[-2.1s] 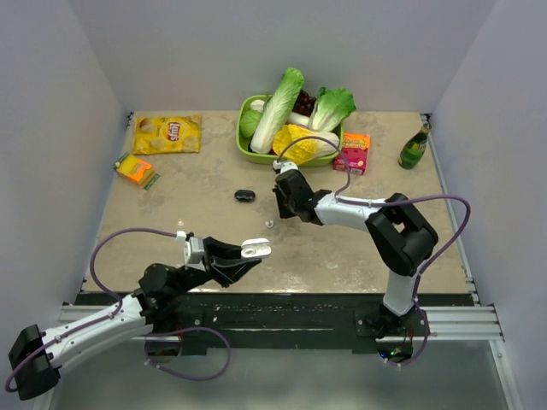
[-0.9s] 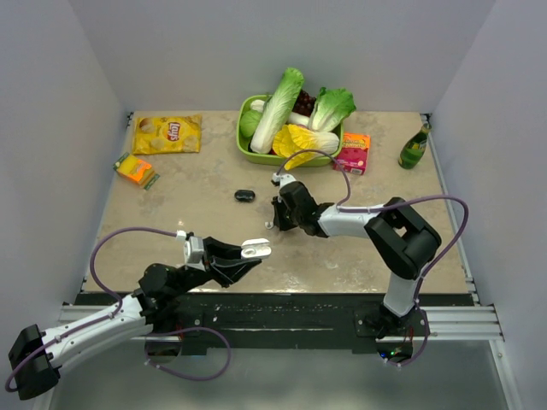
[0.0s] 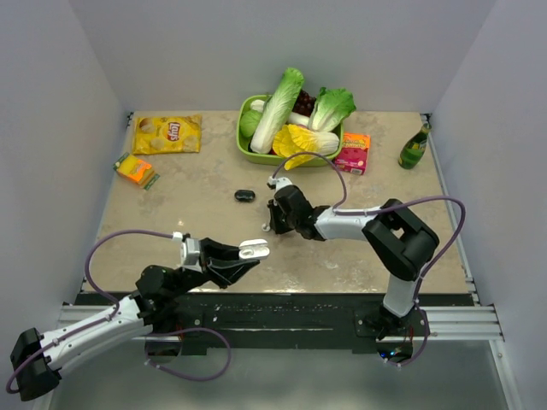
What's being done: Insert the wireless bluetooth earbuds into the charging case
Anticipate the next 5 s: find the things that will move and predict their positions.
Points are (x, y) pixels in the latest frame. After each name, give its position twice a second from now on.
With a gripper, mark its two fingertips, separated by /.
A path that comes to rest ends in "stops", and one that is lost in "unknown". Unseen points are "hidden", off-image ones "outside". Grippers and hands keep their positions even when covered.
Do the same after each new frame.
white earbud: (266, 227) (263, 230) hidden hidden hidden hidden hidden hidden (281, 222) (290, 258) (286, 273)
white charging case: (254, 249) (254, 249) (254, 249) (254, 249) (254, 249) (254, 249) (254, 249) (254, 249) (260, 251) (270, 271) (273, 273)
robot's left gripper: (256, 251)/(259, 259) (256, 251)/(259, 259) (256, 251)/(258, 259) (256, 251)/(258, 259) (256, 251)/(258, 259) (256, 251)/(259, 259) (257, 251)/(259, 260) (257, 251)/(259, 260) (261, 252)/(264, 260) (271, 275)/(271, 284) (275, 275)/(274, 284)
robot's right gripper: (270, 225)/(271, 225) (272, 227)/(279, 224) (255, 236)/(262, 233) (249, 229)/(256, 226) (255, 231)/(262, 228) (261, 229)/(268, 226) (268, 227)/(273, 225) (283, 225)/(284, 224) (283, 220)/(283, 219) (294, 261)/(294, 261) (289, 275)/(289, 274)

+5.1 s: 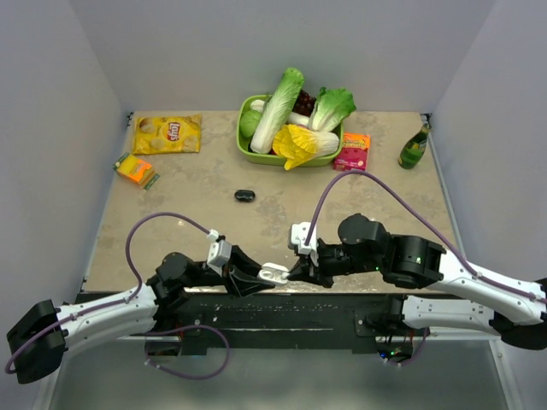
white charging case: (273, 273) (273, 270) (272, 270) (272, 269) (272, 268) (272, 269) (272, 270) (272, 258) (270, 237) (281, 214) (285, 208)
robot's left gripper: (275, 275)/(274, 284) (275, 272)/(274, 281) (275, 272)/(275, 281) (275, 272)/(275, 281) (274, 270)/(273, 279) (274, 270)/(274, 279) (274, 271)/(274, 280) (275, 269)/(275, 278) (270, 244)/(273, 250) (285, 209)/(291, 211) (284, 209)/(294, 212)
robot's right gripper: (288, 275)/(288, 275) (284, 275)/(284, 275) (282, 273)/(282, 273) (281, 274)/(282, 270) (286, 265)/(290, 253) (288, 235)/(288, 235) (275, 249)/(275, 249) (271, 256)/(271, 256) (305, 232)/(314, 225) (302, 238)/(316, 231) (305, 235)/(321, 228)

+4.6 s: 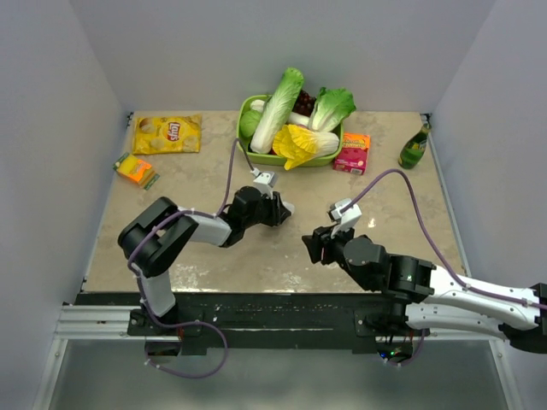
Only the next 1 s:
robot's left gripper: (284, 210)/(290, 212) (280, 210)/(292, 213) (243, 186)/(269, 185)
robot's right gripper: (302, 236)/(317, 229) (307, 234)/(323, 227) (310, 230)/(327, 224)

